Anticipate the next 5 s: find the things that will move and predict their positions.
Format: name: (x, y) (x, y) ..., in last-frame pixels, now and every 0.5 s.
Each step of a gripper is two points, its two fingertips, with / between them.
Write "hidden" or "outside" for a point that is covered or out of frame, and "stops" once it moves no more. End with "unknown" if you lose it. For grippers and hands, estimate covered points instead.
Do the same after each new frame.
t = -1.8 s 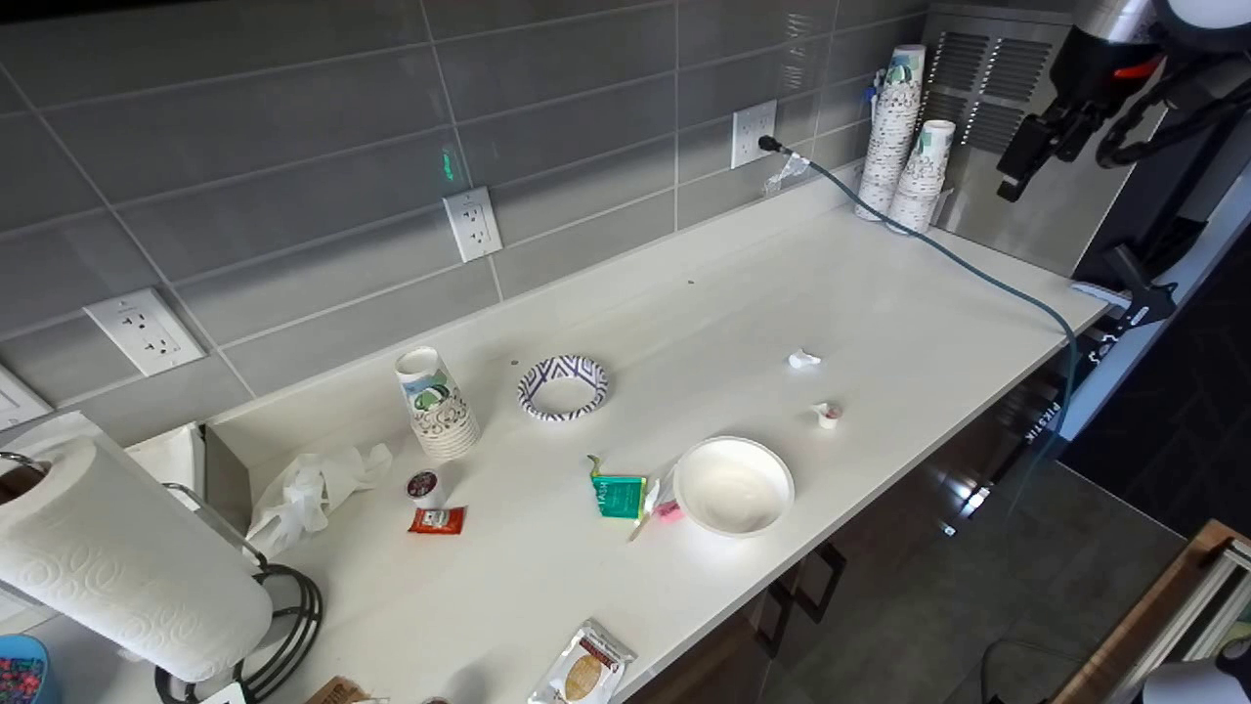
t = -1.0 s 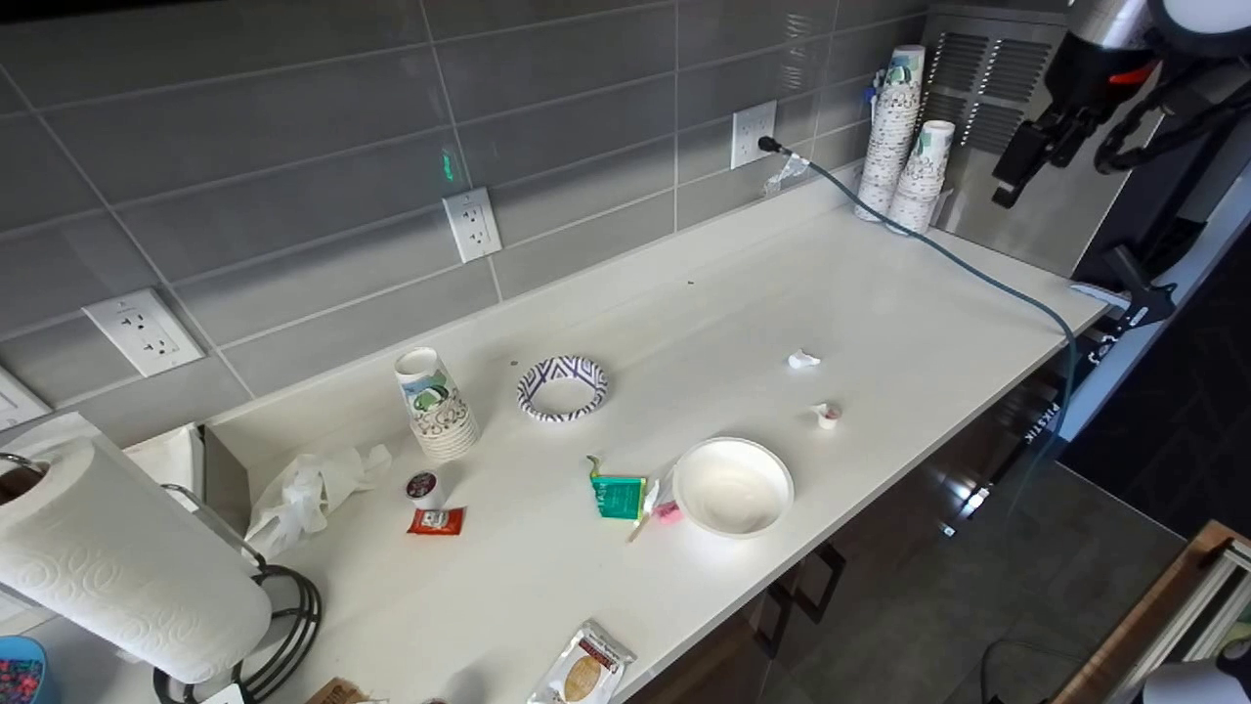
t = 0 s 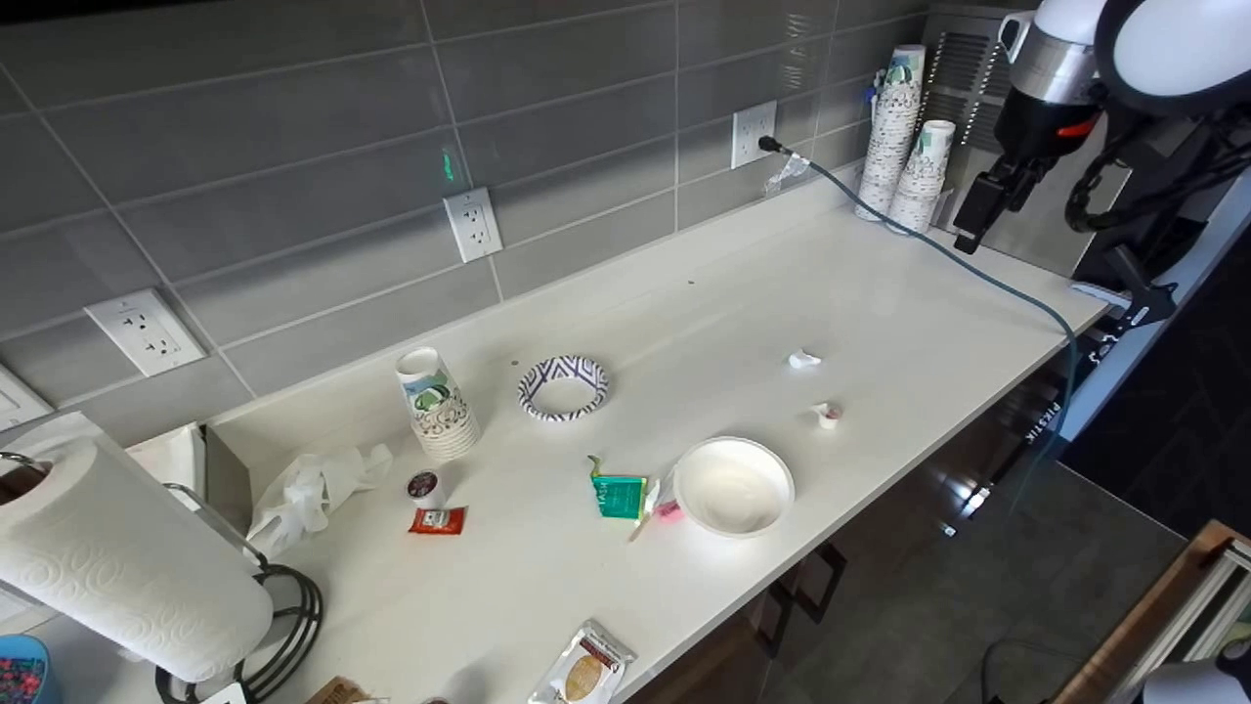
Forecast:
gripper: (1007, 208)/(966, 247) (1007, 208)/(966, 247) (1006, 207)/(966, 247) (954, 260)/(931, 301) (902, 298)/(899, 344) (885, 333)/(891, 378) (884, 339)/(890, 384) (874, 376)/(881, 422) (857, 395)/(861, 441) (846, 396)/(847, 442) (834, 394)/(833, 438)

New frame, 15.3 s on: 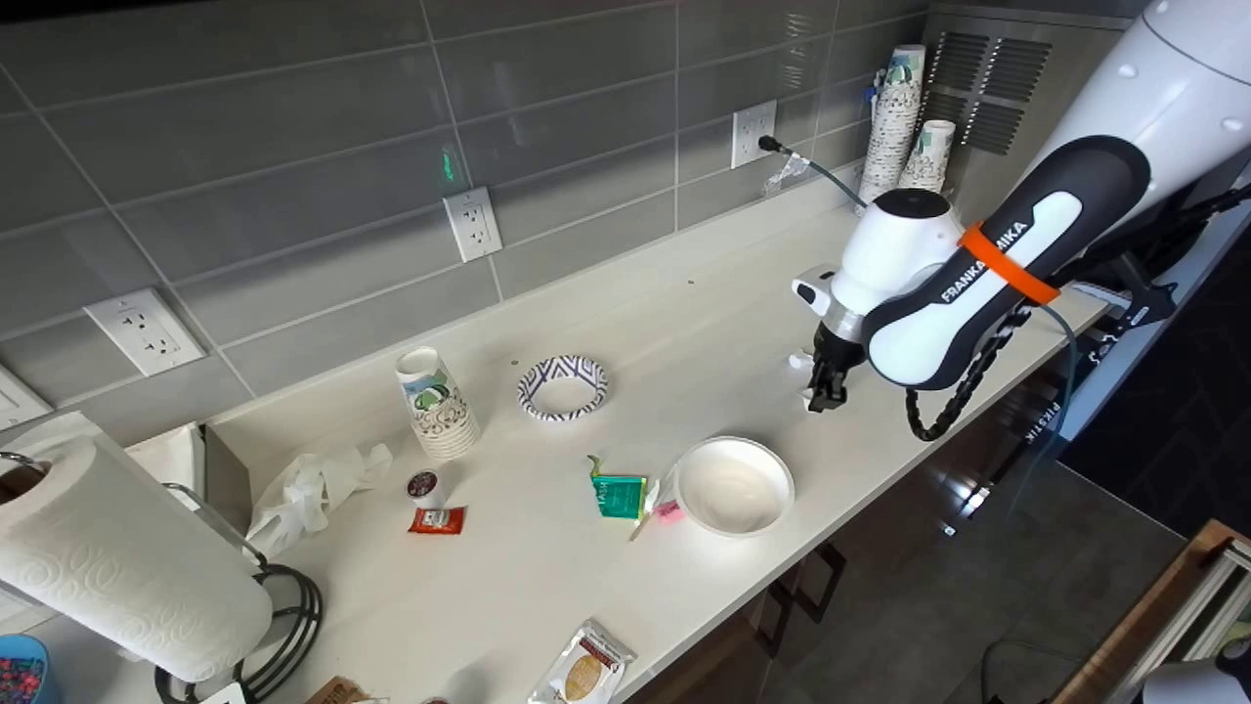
small white creamer cup: (813, 403) (813, 408) (810, 413) (807, 416) (805, 421) (800, 423) (794, 424) (786, 429) (777, 437) stops
gripper: (813, 391)/(814, 409) (813, 399)/(816, 416) (811, 401)/(816, 419) (808, 402)/(814, 419) (806, 408)/(812, 425) (800, 413)/(809, 431) (794, 412)/(803, 428) (785, 417)/(795, 433) (776, 424)/(786, 440) stops

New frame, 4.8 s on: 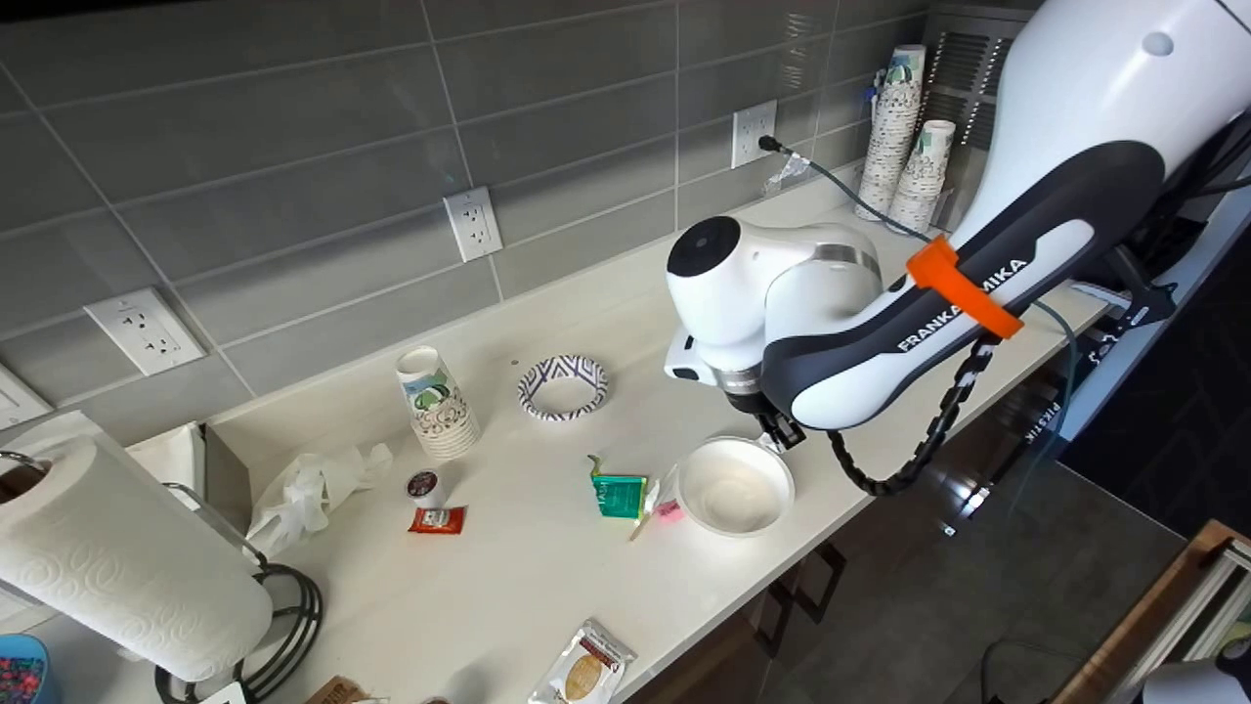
gripper: (771, 428)/(783, 443) (776, 427)/(789, 441) (780, 426)/(793, 441) (782, 425)/(797, 439) (785, 424)/(799, 437) (783, 428)/(799, 442) (784, 427)/(802, 441) (783, 430)/(801, 442) (780, 430)/(797, 442) (782, 423)/(802, 435) (788, 420)/(808, 432)

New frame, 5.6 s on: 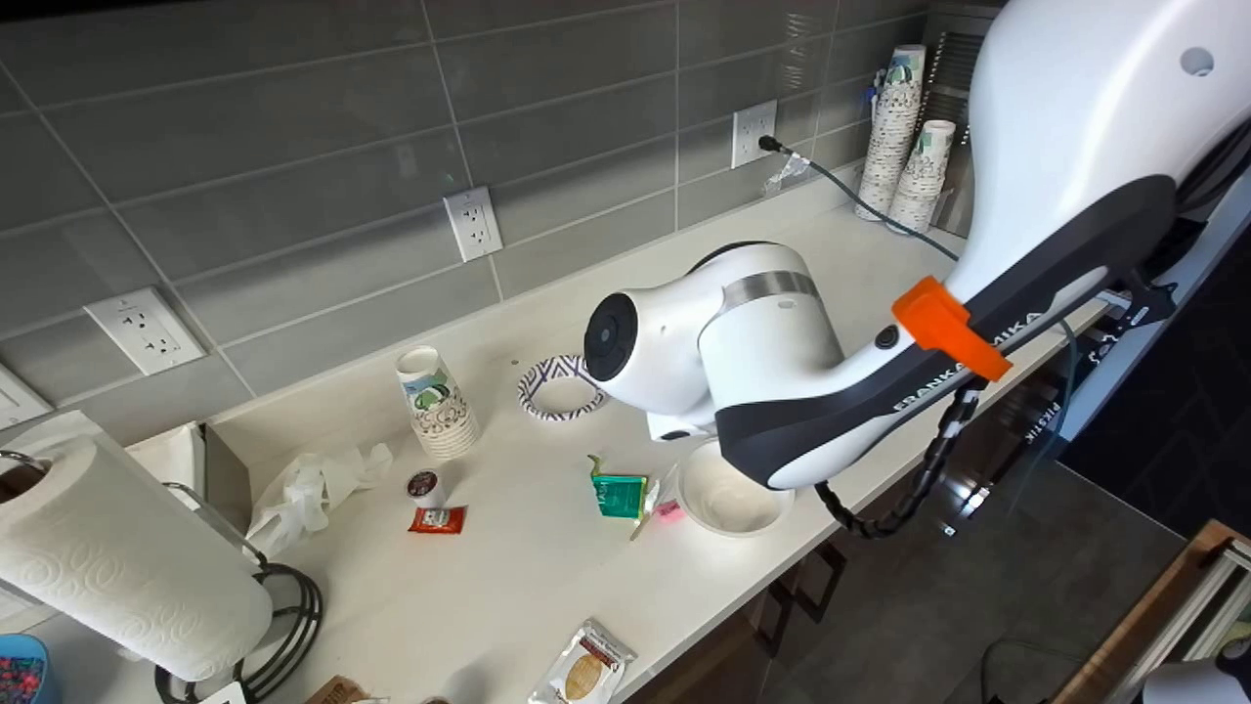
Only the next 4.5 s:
gripper: (789, 415)/(811, 426) (789, 415)/(811, 427) (788, 414)/(811, 426) (787, 413)/(809, 424) (783, 406)/(804, 415) (785, 399)/(806, 407) (783, 399)/(805, 409) (780, 380)/(799, 392) (806, 353)/(821, 366) (822, 336)/(831, 351)

